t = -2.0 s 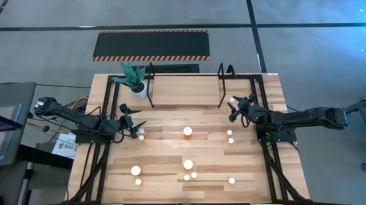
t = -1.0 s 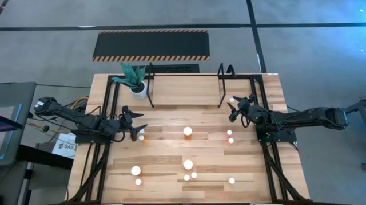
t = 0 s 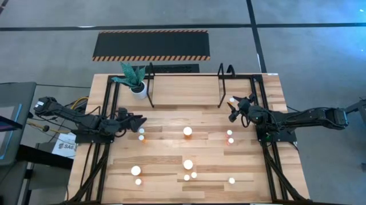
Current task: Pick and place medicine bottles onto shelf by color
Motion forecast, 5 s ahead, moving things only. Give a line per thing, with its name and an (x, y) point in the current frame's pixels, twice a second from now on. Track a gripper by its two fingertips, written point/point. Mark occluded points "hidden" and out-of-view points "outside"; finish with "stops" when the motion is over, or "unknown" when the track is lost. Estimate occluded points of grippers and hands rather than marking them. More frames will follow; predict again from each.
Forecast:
robot's left gripper: (143, 116)/(147, 119) (144, 118)/(147, 121) (143, 117)/(147, 119) (142, 115)/(147, 117) (137, 118)/(143, 120) (137, 120)/(145, 124) (139, 123)/(147, 128) (138, 124)/(147, 130) (138, 126)/(147, 133) (138, 127)/(146, 133) (140, 128)/(145, 132)

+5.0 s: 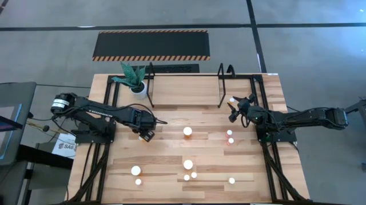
robot's left gripper: (140, 128)/(145, 132) (141, 130)/(144, 132) (149, 122)/(151, 124) (161, 112)/(163, 115) (164, 98)/(166, 102) (165, 97)/(165, 100) (168, 94)/(167, 98) (168, 82)/(167, 87) (167, 82)/(166, 87) (168, 83)/(168, 89) (167, 84)/(167, 91)

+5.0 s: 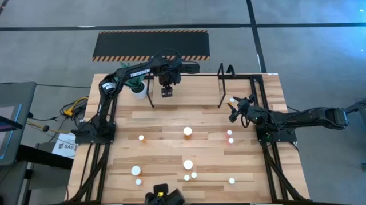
small yellow medicine bottle with white cap: (174, 86) (173, 86) (169, 95) (165, 105) (159, 116) (146, 130) (136, 134) hidden hidden hidden hidden
robot's left gripper: (167, 84)/(167, 91) (166, 85)/(167, 92) (166, 87)/(166, 89) (165, 95)/(166, 98) (160, 115)/(162, 117) (145, 130)/(146, 132) (136, 131)/(138, 133) (148, 123)/(149, 125) (159, 115)/(160, 118) (168, 114)/(169, 116) (176, 117)/(177, 120)
robot's right gripper: (227, 103)/(233, 97) (227, 103)/(233, 97) (227, 103)/(233, 97) (227, 103)/(233, 97) (227, 103)/(233, 97) (227, 103)/(233, 97) (227, 103)/(233, 97) (227, 103)/(233, 97) (227, 103)/(233, 97) (227, 103)/(233, 97) (220, 112)/(223, 106)

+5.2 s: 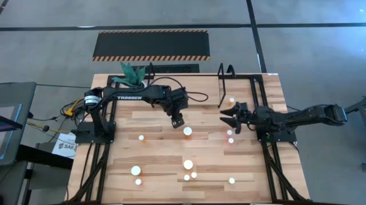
small yellow medicine bottle with white cap: hidden hidden (210, 110) (216, 108) (217, 107) (217, 107) (217, 107) (218, 107) (220, 104) (223, 101) (226, 97)
robot's left gripper: (180, 117)/(181, 120) (200, 113)/(201, 115) (208, 111)/(209, 114) (215, 109)/(216, 112) (214, 110)/(215, 114) (214, 109)/(215, 112) (214, 109)/(215, 112) (214, 108)/(215, 112) (214, 105)/(215, 114) (211, 99)/(214, 105) (214, 92)/(217, 95)
robot's right gripper: (220, 118)/(220, 111) (224, 115)/(222, 109) (222, 113)/(220, 106) (218, 110)/(216, 102) (214, 109)/(213, 103) (213, 109)/(213, 104) (215, 109)/(214, 104) (215, 108)/(214, 104) (215, 108)/(216, 103) (223, 105)/(225, 100) (222, 99)/(224, 98)

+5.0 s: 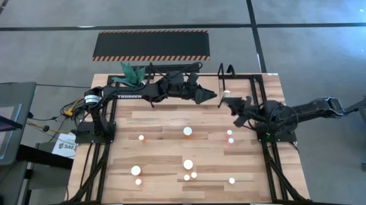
small yellow medicine bottle with white cap: (226, 97) (217, 100) (215, 101) (215, 116) (213, 136) (210, 138) (210, 138) (210, 140) stops
robot's left gripper: (214, 92)/(217, 95) (214, 89)/(216, 92) (214, 91)/(216, 96) (207, 103)/(208, 107) (206, 120)/(206, 125) (205, 129)/(205, 134) (205, 130)/(205, 134) (206, 134)/(206, 138) (206, 134)/(206, 139) (205, 137)/(204, 141) (205, 137)/(204, 141)
robot's right gripper: (222, 99)/(224, 98) (213, 102)/(213, 102) (212, 101)/(212, 102) (211, 122)/(211, 122) (212, 140)/(212, 139) (208, 142)/(208, 142) (208, 142)/(208, 143) (209, 144)/(209, 145) (204, 145)/(205, 146) stops

